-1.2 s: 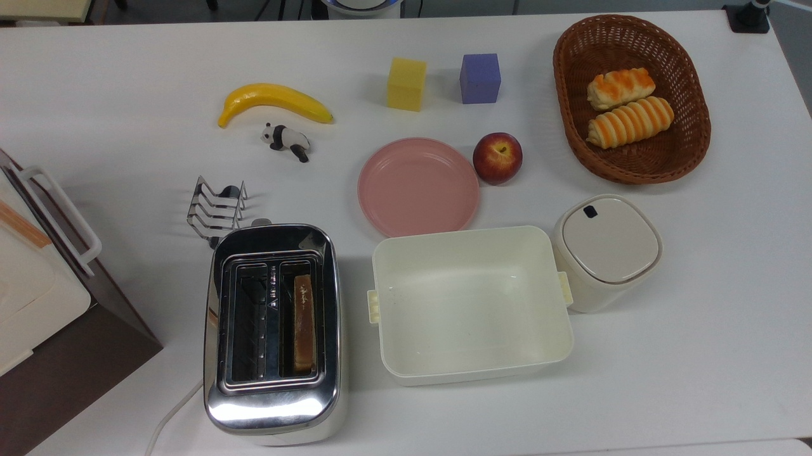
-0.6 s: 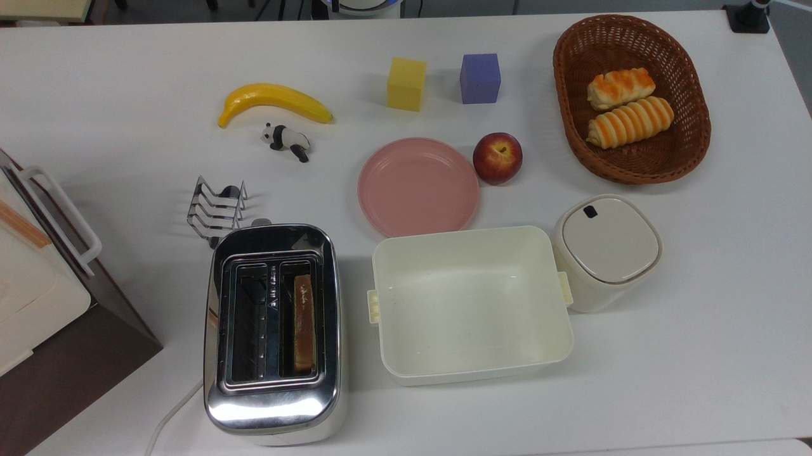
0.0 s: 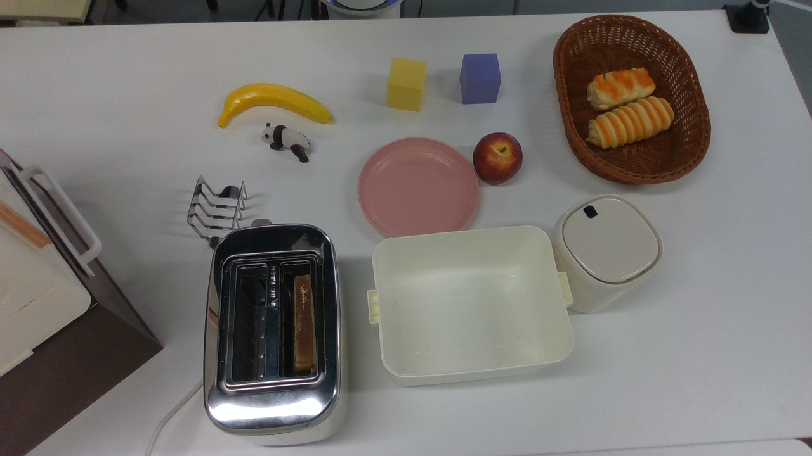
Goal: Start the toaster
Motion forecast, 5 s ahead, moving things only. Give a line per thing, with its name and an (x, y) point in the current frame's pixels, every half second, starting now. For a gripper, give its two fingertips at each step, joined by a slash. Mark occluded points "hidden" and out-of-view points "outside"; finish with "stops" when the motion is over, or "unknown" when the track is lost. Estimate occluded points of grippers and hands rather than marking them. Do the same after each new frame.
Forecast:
gripper: (273, 15)/(315, 16) (293, 43)/(294, 43) (263, 127)/(263, 127) (247, 187)/(248, 187) (247, 212)/(248, 213) (259, 219)/(259, 219) (262, 222)/(263, 222) (262, 233)/(263, 233) (266, 241)/(267, 241) stops

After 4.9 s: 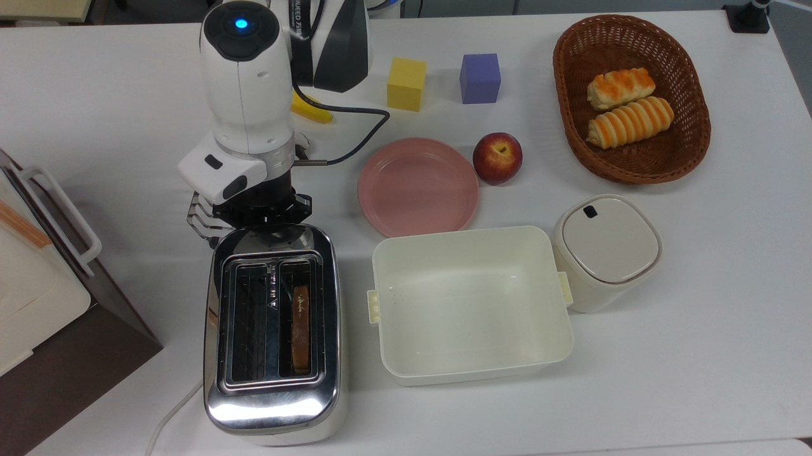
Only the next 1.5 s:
gripper: (269, 247)/(269, 247) (251, 224)/(252, 224) (249, 58)/(264, 60) (223, 3)/(297, 8)

